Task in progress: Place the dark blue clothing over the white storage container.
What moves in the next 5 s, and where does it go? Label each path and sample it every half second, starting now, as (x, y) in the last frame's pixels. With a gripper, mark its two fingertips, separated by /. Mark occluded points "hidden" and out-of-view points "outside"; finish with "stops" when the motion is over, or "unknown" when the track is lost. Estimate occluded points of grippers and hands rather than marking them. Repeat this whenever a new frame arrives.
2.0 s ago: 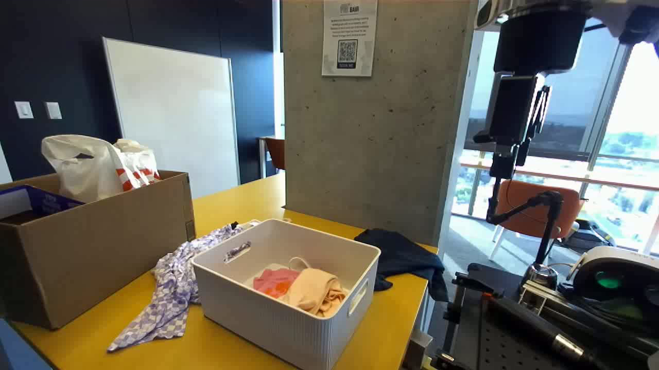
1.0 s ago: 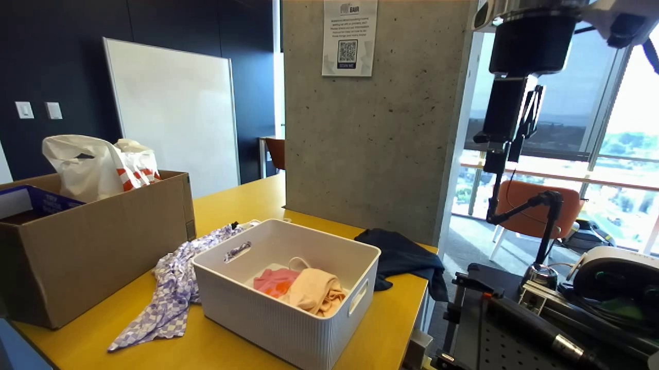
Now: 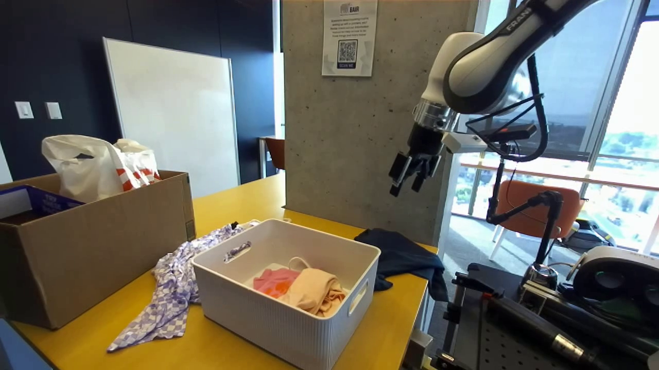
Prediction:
gripper: (414, 190)/(394, 194) (396, 208)/(377, 210) (396, 218)/(377, 219) (393, 215)/(376, 218) (375, 222)/(364, 233) (362, 216)/(357, 230) (352, 218)/(352, 227) (352, 220)/(351, 227) (353, 229)/(353, 237) (337, 242)/(338, 253) (338, 246)/(339, 257)

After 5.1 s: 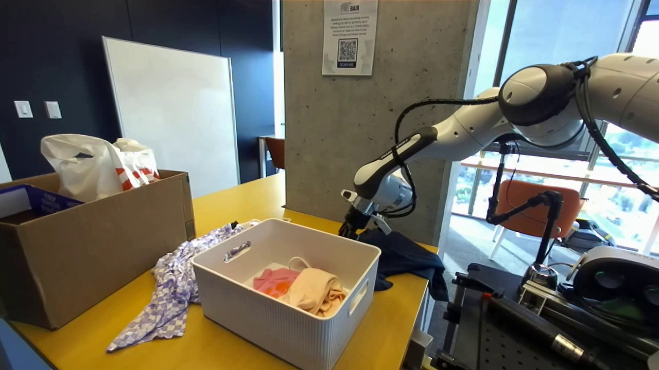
dark blue clothing: (393, 258) (393, 258) (393, 258) (393, 258) (393, 258) (393, 258) (393, 258) (390, 257) (374, 243) (331, 220) (296, 229)
gripper: (336, 246)/(338, 257) (322, 241)/(325, 251) (316, 250)/(320, 260) (328, 243)/(331, 253) (319, 249)/(322, 260) (320, 257)/(322, 266) (324, 258)/(324, 261) (333, 241)/(333, 242) (335, 204)/(335, 204) (291, 161)/(291, 161) (222, 134)/(222, 134)

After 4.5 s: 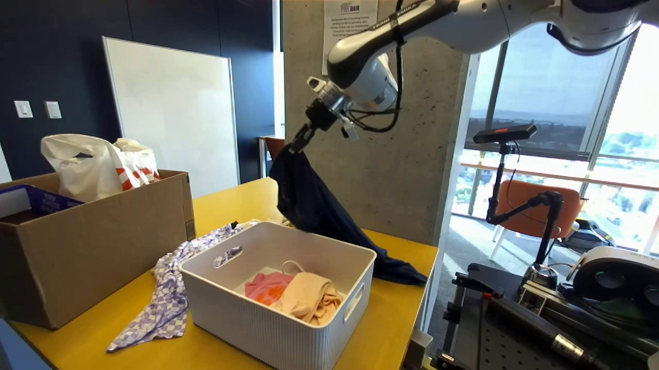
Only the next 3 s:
dark blue clothing: (328, 219) (293, 229) (258, 240) (243, 254) (257, 272) (254, 281) (254, 281)
gripper: (287, 157)/(287, 158) (218, 135)/(218, 135) (187, 186)/(187, 187) (183, 259)/(183, 259) (182, 292)/(187, 299) (192, 243)/(199, 251) (258, 198)/(260, 201)

